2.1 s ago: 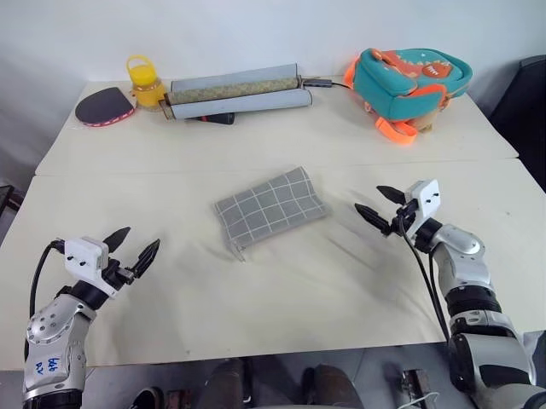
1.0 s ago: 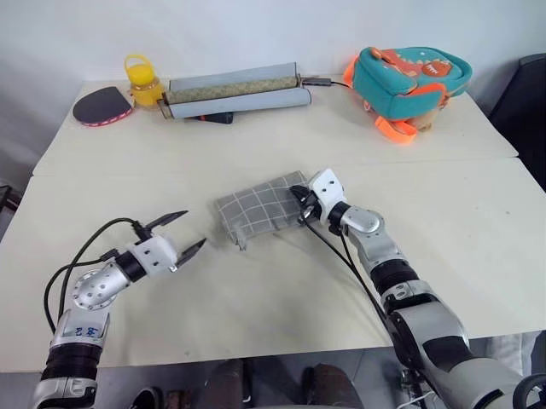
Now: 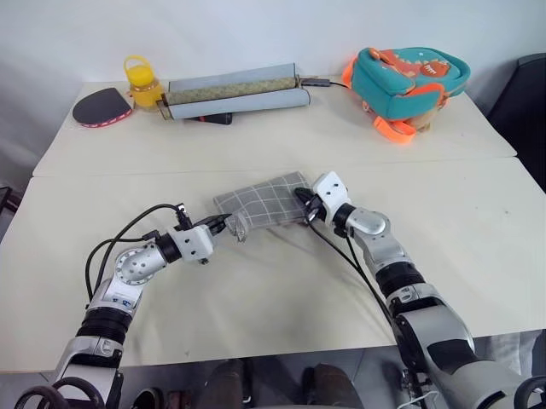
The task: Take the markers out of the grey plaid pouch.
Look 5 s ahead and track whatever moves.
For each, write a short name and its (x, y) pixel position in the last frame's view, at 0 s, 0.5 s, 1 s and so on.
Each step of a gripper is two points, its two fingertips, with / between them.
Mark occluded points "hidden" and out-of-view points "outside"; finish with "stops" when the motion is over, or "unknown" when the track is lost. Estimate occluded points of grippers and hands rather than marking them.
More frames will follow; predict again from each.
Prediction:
grey plaid pouch: (267, 204) (275, 202) (281, 200) (281, 200) (270, 203) (260, 205) (261, 204) (265, 204) (271, 205) (282, 208) (296, 209)
left gripper: (231, 214)/(229, 221) (238, 215)/(235, 222) (244, 212)/(241, 220) (245, 213)/(242, 219) (229, 218)/(227, 225) (215, 217)/(212, 224) (218, 219)/(216, 225) (223, 217)/(220, 224) (229, 216)/(228, 223) (239, 215)/(240, 222) (250, 217)/(253, 224)
right gripper: (298, 187)/(294, 191) (285, 182)/(275, 200) (258, 201)/(245, 222) (254, 214)/(251, 218) (303, 202)/(299, 206) (334, 191)/(328, 197) (334, 180)/(322, 194) (274, 212)/(272, 215) (271, 207)/(267, 214) (276, 199)/(264, 212) (274, 203)/(266, 213)

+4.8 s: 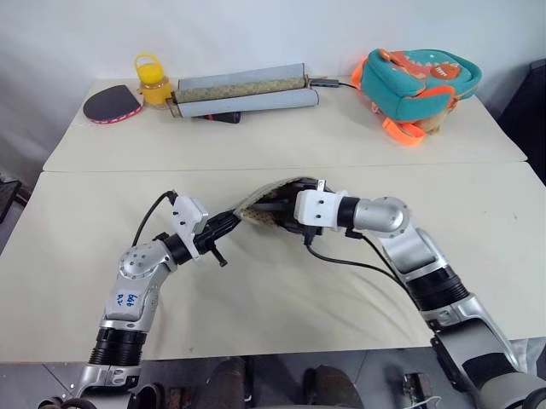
grey plaid pouch: (288, 204) (309, 216) (307, 230) (303, 221) (304, 220) (305, 219) (306, 218) (314, 223) stops
left gripper: (239, 210)/(241, 216) (267, 229)/(270, 234) (262, 238)/(264, 244) (263, 234)/(265, 240) (262, 234)/(265, 239) (262, 234)/(264, 239) (266, 231)/(269, 234) (276, 237)/(278, 242) stops
right gripper: (263, 197)/(253, 207) (290, 213)/(286, 222) (288, 227)/(285, 237) (283, 223)/(281, 232) (286, 220)/(283, 229) (288, 216)/(285, 226) (290, 212)/(284, 223) (298, 221)/(295, 231) (295, 224)/(293, 234) stops

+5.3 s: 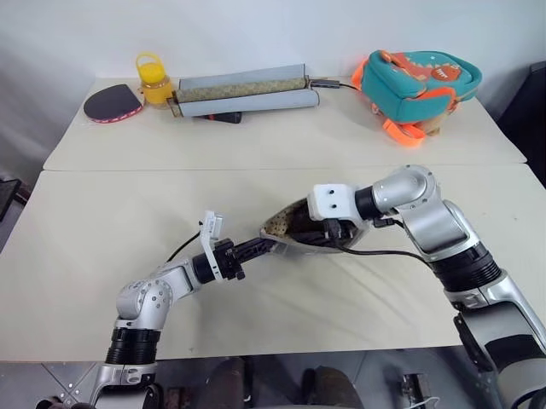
green highlighter: hidden hidden hidden (314, 195) (333, 162) (353, 194) (352, 199) hidden hidden hidden hidden
right gripper: (295, 222)/(291, 236) (296, 227)/(292, 238) (299, 225)/(297, 233) (311, 189)/(308, 197) (337, 158)/(332, 170) (357, 153)/(348, 175) (332, 146)/(322, 168) (293, 215)/(290, 221) (289, 224)/(287, 232) (286, 225)/(285, 235) (293, 222)/(292, 233)

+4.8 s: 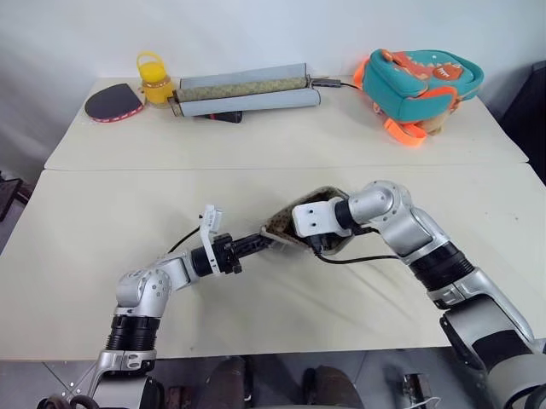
grey plaid pouch: (311, 222) (326, 215) (324, 218) (325, 219) (327, 221) (330, 214) (329, 206) (318, 219) (322, 218) (301, 214) (241, 196)
black marker with red cap: hidden hidden hidden hidden hidden hidden (315, 215) (312, 234) (301, 238) (301, 182) (366, 227)
left gripper: (272, 235)/(274, 240) (280, 226)/(282, 231) (277, 226)/(282, 232) (273, 215)/(282, 226) (280, 225)/(283, 229) (279, 217)/(281, 221) (274, 215)/(276, 219) (270, 208)/(272, 213) (268, 200)/(270, 206) (243, 204)/(246, 209) (193, 199)/(195, 204)
right gripper: (288, 223)/(287, 236) (298, 221)/(297, 230) (298, 225)/(297, 233) (300, 224)/(299, 233) (300, 225)/(299, 233) (309, 215)/(307, 223) (303, 209)/(301, 216) (300, 229)/(299, 237) (295, 233)/(296, 241) (302, 177)/(299, 192) (362, 220)/(361, 229)

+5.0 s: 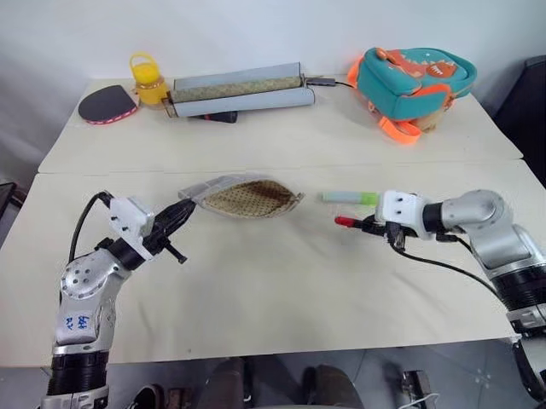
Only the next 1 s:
grey plaid pouch: (241, 196) (244, 210) (246, 219)
left gripper: (193, 199)/(195, 204) (198, 229)/(200, 234) (159, 240)/(180, 257)
right gripper: (362, 220)/(361, 229) (357, 210)/(351, 243) (381, 210)/(360, 237)

